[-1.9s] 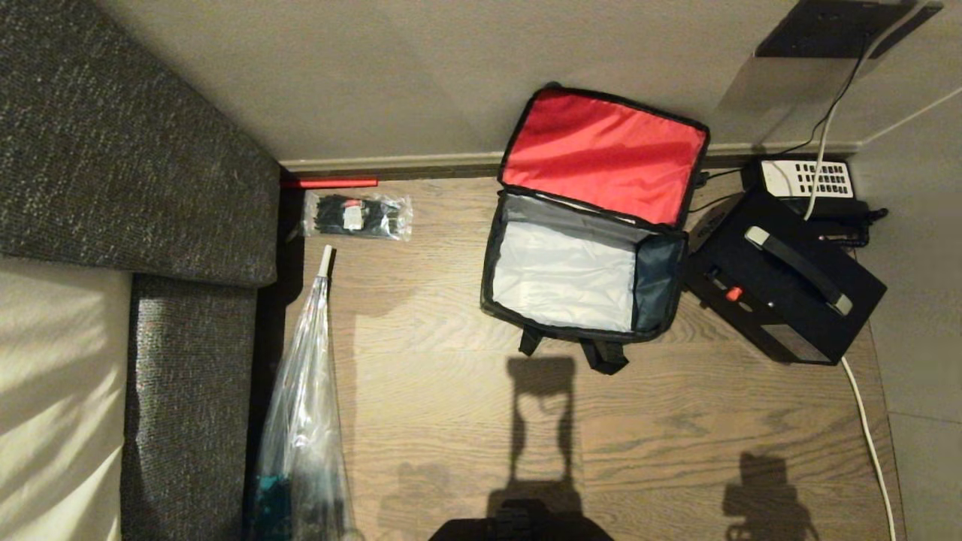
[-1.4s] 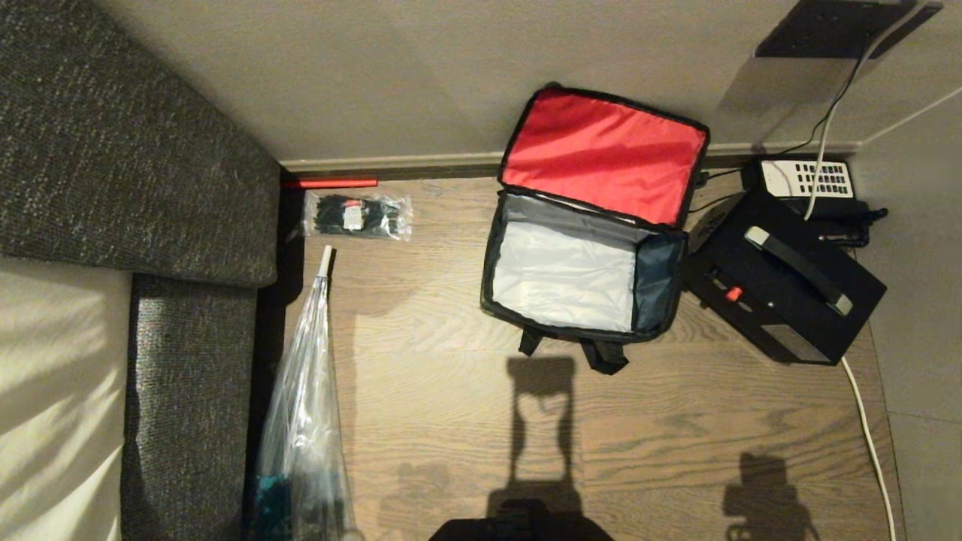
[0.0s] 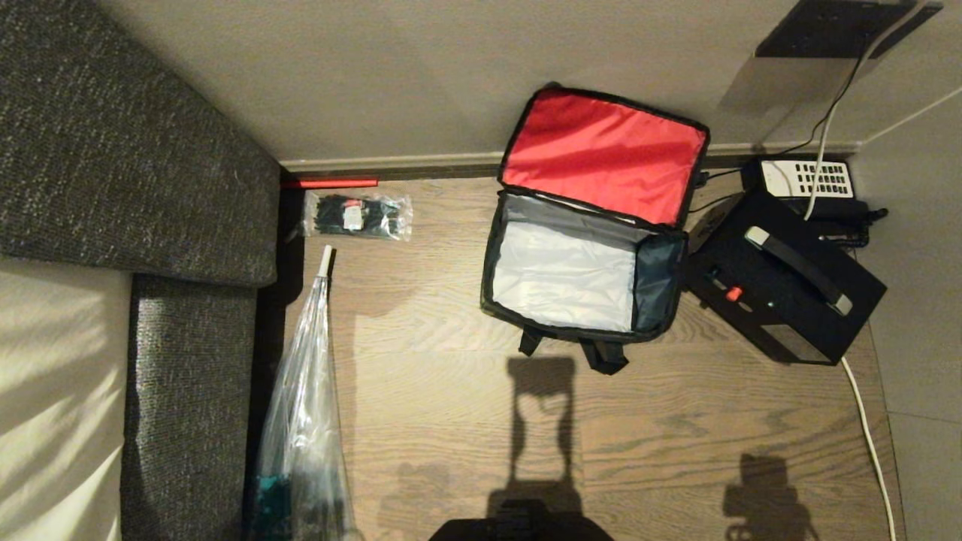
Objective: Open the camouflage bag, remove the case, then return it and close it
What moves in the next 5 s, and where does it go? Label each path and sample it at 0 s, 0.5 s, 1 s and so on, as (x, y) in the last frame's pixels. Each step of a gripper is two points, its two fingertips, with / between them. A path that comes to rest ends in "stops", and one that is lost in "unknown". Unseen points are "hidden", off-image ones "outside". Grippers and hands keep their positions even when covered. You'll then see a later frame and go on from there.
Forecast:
black case with handle: (783, 277) (783, 277) (783, 277) (783, 277) (783, 277) (783, 277) (783, 277) (783, 277) (792, 267) stops
robot's right gripper: outside outside (912, 307)/(914, 308) (769, 268)/(786, 275) (747, 274)/(795, 273) (799, 302)/(861, 264) (815, 277)/(885, 233) (790, 256)/(860, 219) (797, 234)/(867, 202) (812, 245)/(877, 213) (835, 252)/(859, 240)

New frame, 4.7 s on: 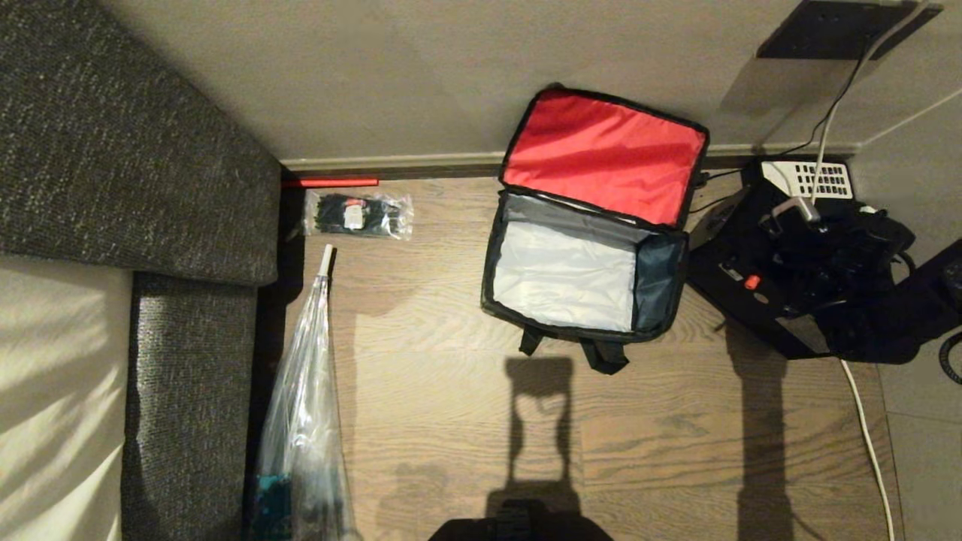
black case with handle: (794, 267) (797, 256) (801, 245) (822, 236) (830, 215) (796, 217) (749, 219) (699, 227) (646, 232) (613, 240) (609, 248)
robot's right gripper: (825, 248)/(869, 226) (846, 241)/(853, 238) (859, 211)/(867, 207) (936, 169)/(947, 164) outside (911, 131)/(926, 122) (838, 128)/(852, 119) (766, 144)/(778, 136) (695, 154)/(705, 146) (647, 161)/(656, 153) (637, 174)/(645, 166)

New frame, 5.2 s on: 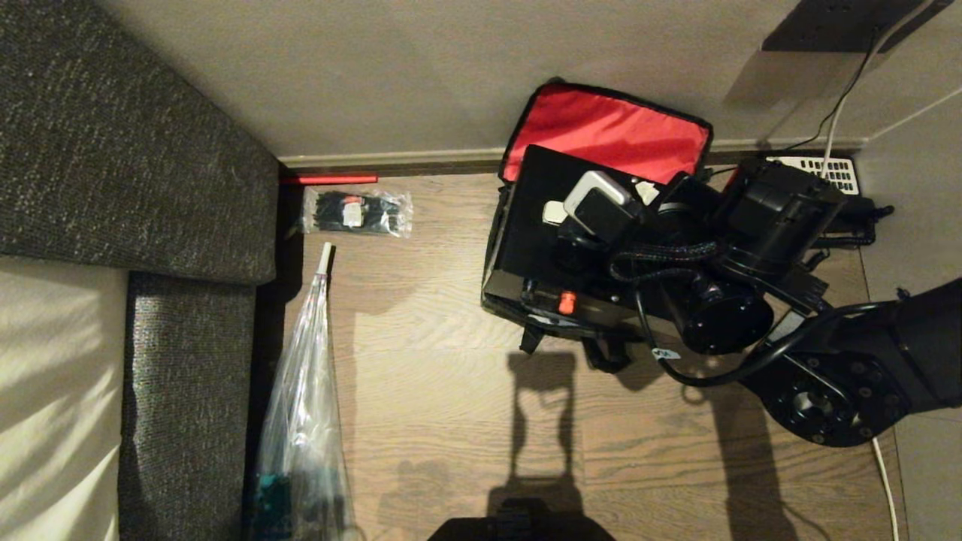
camouflage bag with red lining: (592, 219) (595, 225) (597, 229) (599, 232) (598, 235) (598, 239) (602, 244) (602, 251) (595, 260) (595, 267) (595, 274)
black case with handle: (612, 251) (622, 257) (622, 260) (622, 262) (616, 269) (612, 276) (614, 283) (610, 292) (598, 298) stops
robot's right gripper: (641, 173)/(649, 164) (654, 183)/(662, 175) (657, 179)/(666, 171) (657, 196)/(665, 189) (648, 200)/(655, 192) (644, 208)/(652, 201) (646, 220)/(652, 213) (632, 237)/(638, 231) (615, 248)/(620, 242) (606, 259)/(613, 251) (602, 283)/(630, 248)

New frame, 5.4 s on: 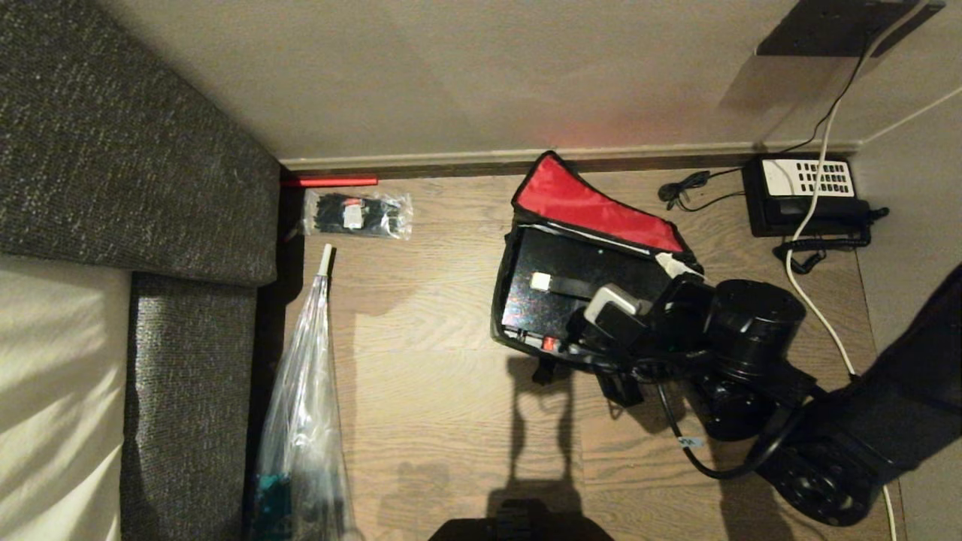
robot's right gripper: (626, 297)/(667, 247) (727, 299)/(781, 244) (905, 340)/(908, 338) outside outside (904, 302)/(906, 303) (807, 235)/(808, 236) (781, 275)/(783, 275) (777, 279)/(779, 279) (735, 247)/(736, 248) (719, 236)/(720, 236)

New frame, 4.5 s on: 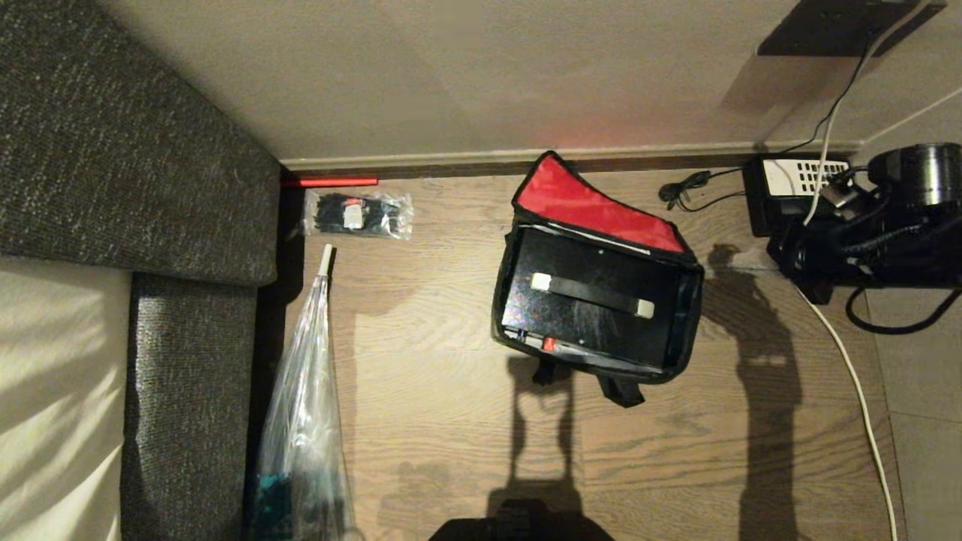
robot's right gripper: (736, 253)/(737, 254) (720, 233)/(721, 233) (718, 258)/(719, 259) (725, 205)/(726, 206) (698, 215)/(713, 236) (672, 218)/(692, 245) (668, 204)/(689, 230) (670, 212)/(685, 230) (673, 222)/(675, 223) (682, 218)/(683, 219) (698, 209)/(699, 210)

